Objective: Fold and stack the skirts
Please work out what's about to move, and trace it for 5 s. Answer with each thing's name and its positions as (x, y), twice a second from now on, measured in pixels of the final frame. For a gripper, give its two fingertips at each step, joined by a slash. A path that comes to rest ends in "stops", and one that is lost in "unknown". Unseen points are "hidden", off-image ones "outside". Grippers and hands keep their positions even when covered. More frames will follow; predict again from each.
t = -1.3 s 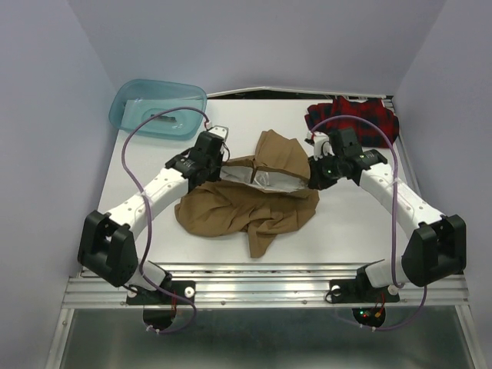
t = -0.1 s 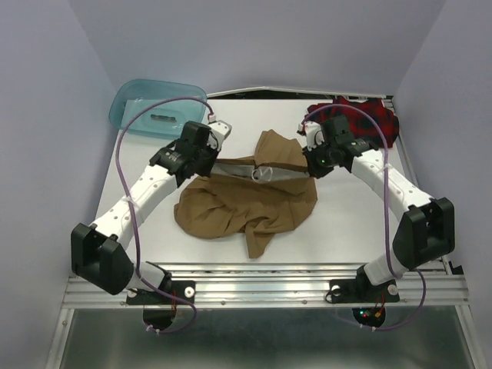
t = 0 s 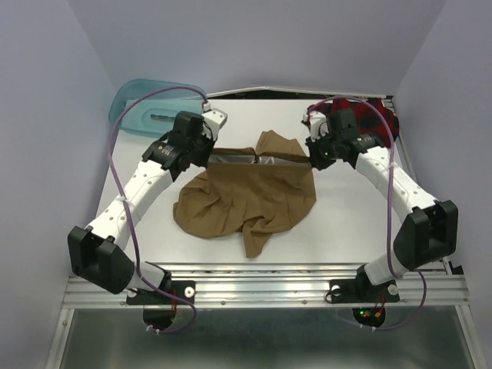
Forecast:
brown pleated skirt: (248, 191) (255, 175) (261, 158) (267, 149) (268, 155) (265, 116) (263, 141) (260, 166) (257, 185) (254, 194) (254, 193)
robot's left gripper: (205, 153)/(205, 153) (206, 119)/(206, 119) (205, 80)/(205, 80) (208, 117)/(208, 117) (214, 109)/(214, 109) (213, 47)/(213, 47) (215, 93)/(215, 93) (208, 170)/(208, 170) (200, 194)/(207, 207) (189, 199)/(197, 219) (208, 188)/(214, 195)
robot's right gripper: (314, 162)/(314, 162) (335, 108)/(335, 108) (344, 65)/(344, 65) (344, 95)/(344, 95) (337, 87)/(337, 87) (335, 35)/(335, 35) (326, 91)/(326, 91) (318, 177)/(318, 177) (314, 210)/(321, 202) (316, 195)/(329, 175) (300, 170)/(310, 162)

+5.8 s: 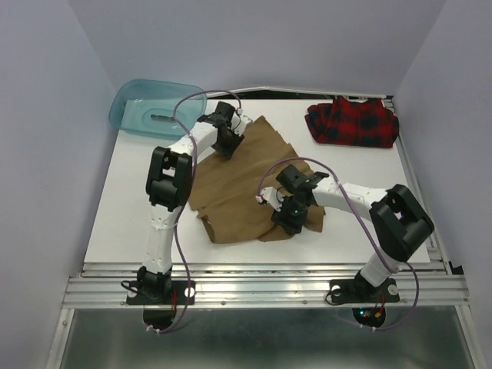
brown pleated skirt: (250, 184) (248, 186) (248, 186) (248, 186) (247, 185) (247, 184) (247, 186) (249, 193) (250, 200) (244, 197) (239, 195)
robot's left gripper: (224, 153)/(230, 158) (205, 153)/(212, 161) (184, 219)/(188, 225) (182, 183)/(190, 200) (198, 212)/(201, 233) (200, 224)/(201, 233) (199, 216)/(199, 216) (195, 218)/(195, 218) (198, 222)/(198, 222) (180, 206)/(180, 206) (175, 202)/(183, 210)
robot's right gripper: (290, 233)/(293, 222) (281, 202)/(287, 189) (293, 223)/(299, 212) (299, 214)/(304, 198) (304, 229)/(307, 214) (304, 219)/(304, 219) (308, 214)/(308, 214) (318, 202)/(318, 202) (293, 160)/(293, 160) (276, 139)/(276, 139) (264, 147)/(272, 127)

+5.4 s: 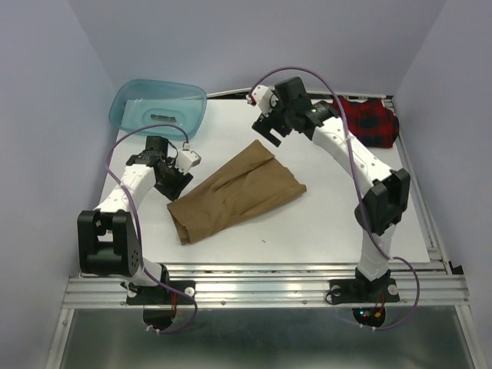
brown pleated skirt: (234, 193) (234, 193) (232, 188) (243, 172) (249, 166) (254, 169) (254, 172) stops
robot's left gripper: (168, 188)/(178, 197) (174, 201)/(177, 203) (172, 207)/(172, 207) (203, 209)/(203, 209) (190, 184)/(190, 184) (219, 207)/(219, 207) (206, 175)/(212, 183) (206, 193)/(212, 210) (207, 197)/(204, 218) (227, 207)/(218, 225) (239, 199)/(233, 219)
robot's right gripper: (268, 137)/(281, 116) (276, 202)/(286, 189) (274, 188)/(284, 179) (280, 144)/(293, 132) (278, 156)/(289, 147) (277, 166)/(287, 158) (262, 192)/(268, 190) (257, 203)/(260, 204) (260, 200)/(266, 198) (256, 207)/(260, 207) (255, 207)/(259, 207)

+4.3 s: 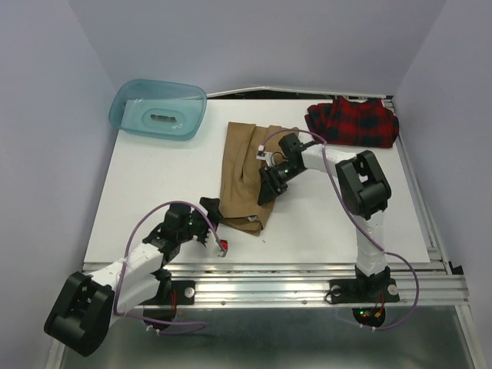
brown pleated skirt: (253, 175) (253, 175) (254, 176) (252, 177) (252, 188) (251, 195) (250, 200) (251, 205) (254, 208) (250, 215) (248, 215)
robot's left gripper: (219, 201)/(213, 220) (236, 205)/(228, 224) (238, 202)/(235, 214) (235, 213)/(235, 213) (234, 223)/(234, 223) (233, 224)/(233, 224) (238, 213)/(238, 213) (236, 228)/(236, 228) (240, 227)/(240, 227) (247, 201)/(247, 201) (242, 190)/(242, 190)
robot's right gripper: (258, 204)/(263, 202) (255, 207)/(259, 207) (255, 207)/(259, 207) (255, 207)/(260, 207) (249, 164)/(256, 162) (226, 188)/(230, 190) (224, 211)/(227, 212) (232, 146)/(239, 142) (244, 177)/(248, 175) (246, 201)/(246, 200) (246, 202)/(246, 201)

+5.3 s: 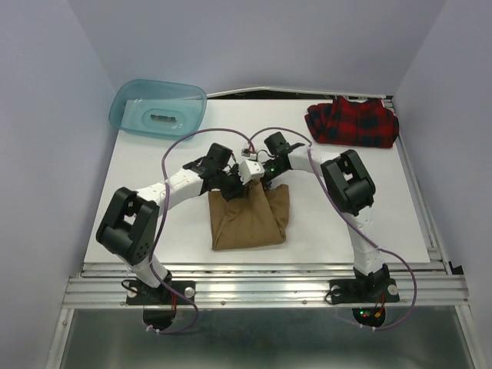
brown pleated skirt: (248, 215) (248, 214) (248, 205) (248, 205) (249, 200) (251, 191) (253, 183) stops
robot's left gripper: (243, 194)/(243, 194) (243, 197)/(243, 197) (235, 172)/(240, 178) (236, 173)/(242, 178) (231, 188)/(236, 188) (225, 169)/(233, 171) (210, 145)/(228, 168) (245, 191)/(249, 215) (258, 201)/(260, 222) (261, 204)/(261, 204) (263, 202)/(263, 202)
robot's right gripper: (246, 200)/(248, 198) (265, 163)/(275, 159) (275, 165)/(281, 161) (254, 189)/(258, 187) (258, 186)/(263, 187) (255, 161)/(267, 159) (284, 145)/(306, 138) (288, 194)/(307, 195) (282, 198)/(299, 203) (277, 200)/(292, 205) (271, 192)/(282, 199)

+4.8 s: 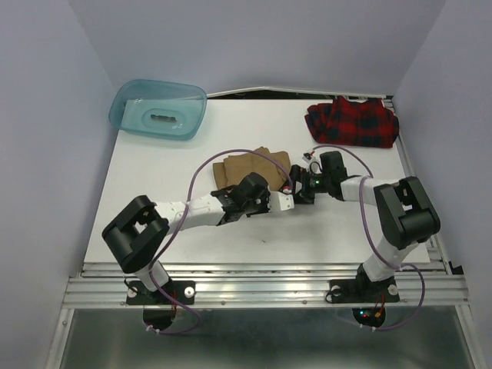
brown pleated skirt: (252, 178) (250, 181) (242, 185) (261, 166) (285, 142) (300, 122) (316, 104) (335, 95) (345, 106) (348, 111) (350, 111)
robot's left gripper: (262, 201)/(262, 201) (262, 204)/(262, 204) (263, 205)/(263, 205) (255, 170)/(260, 185) (232, 153)/(242, 167) (231, 156)/(241, 170) (231, 156)/(241, 170) (230, 156)/(241, 170) (230, 157)/(240, 172) (230, 162)/(240, 176) (221, 155)/(235, 170)
robot's right gripper: (275, 196)/(288, 201) (267, 188)/(275, 198) (260, 186)/(265, 192) (271, 169)/(274, 169) (303, 145)/(307, 143) (315, 119)/(319, 116) (333, 101)/(337, 99) (350, 90)/(355, 89) (370, 112)/(375, 113) (368, 122)/(379, 128) (379, 114)/(400, 123)

